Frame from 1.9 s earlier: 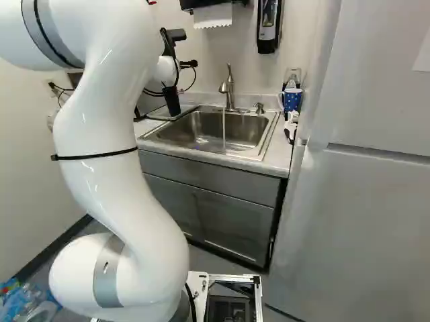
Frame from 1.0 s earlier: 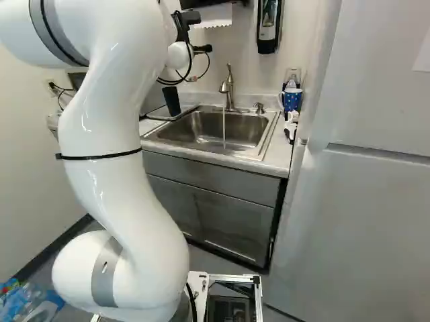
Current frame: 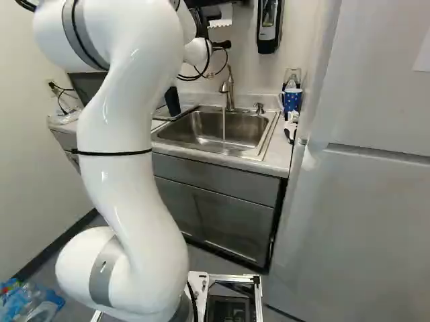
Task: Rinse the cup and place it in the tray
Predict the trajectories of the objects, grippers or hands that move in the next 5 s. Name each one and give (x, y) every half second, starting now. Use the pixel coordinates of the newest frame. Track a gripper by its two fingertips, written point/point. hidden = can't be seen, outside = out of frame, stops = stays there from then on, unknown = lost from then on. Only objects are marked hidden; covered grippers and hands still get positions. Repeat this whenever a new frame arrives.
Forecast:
black gripper with orange tips: (204, 46)/(229, 45) (206, 50)/(231, 50) (207, 55)/(232, 55) (206, 58)/(232, 58) (206, 60)/(231, 61) (205, 63)/(231, 64) (205, 65)/(230, 67) (203, 67)/(230, 69) (203, 69)/(231, 71) (206, 69)/(236, 70) (209, 76)/(240, 74)

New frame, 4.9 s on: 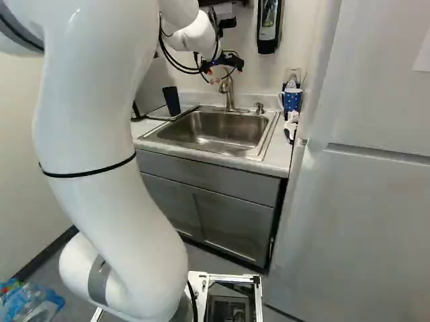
black gripper with orange tips: (209, 73)/(240, 72) (208, 87)/(241, 85) (207, 96)/(239, 95) (207, 101)/(238, 100) (207, 96)/(239, 95) (208, 81)/(239, 79) (205, 66)/(236, 63) (200, 59)/(229, 56) (196, 58)/(225, 55) (196, 60)/(224, 58) (196, 64)/(224, 61)

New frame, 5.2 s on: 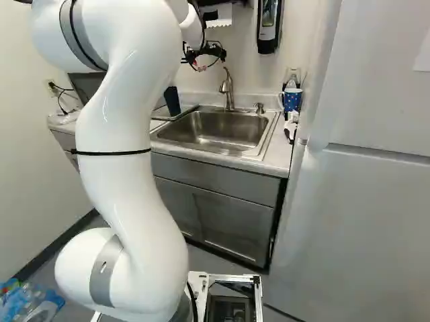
black gripper with orange tips: (196, 65)/(224, 62) (197, 67)/(225, 64) (198, 69)/(226, 66) (198, 70)/(226, 67) (197, 70)/(226, 67) (199, 71)/(228, 68) (201, 74)/(230, 72) (201, 81)/(232, 80) (202, 89)/(234, 87) (203, 93)/(235, 92) (202, 93)/(235, 92)

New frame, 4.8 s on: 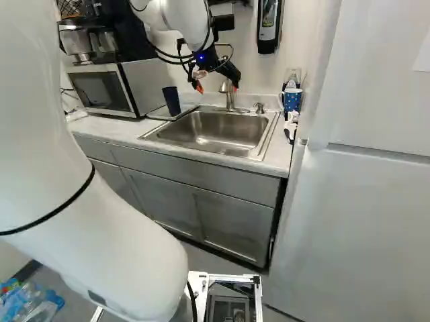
metal faucet handle: (228, 75) (229, 75) (231, 75) (236, 75) (239, 74) (239, 74) (228, 73) stops

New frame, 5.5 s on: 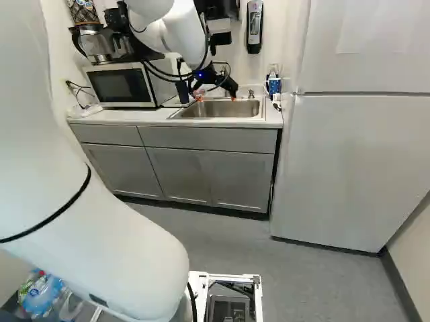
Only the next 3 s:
black gripper with orange tips: (200, 101)/(232, 101) (198, 110)/(229, 110) (195, 119)/(226, 119) (191, 130)/(223, 130) (187, 141)/(219, 141) (184, 148)/(216, 148) (183, 151)/(215, 152)

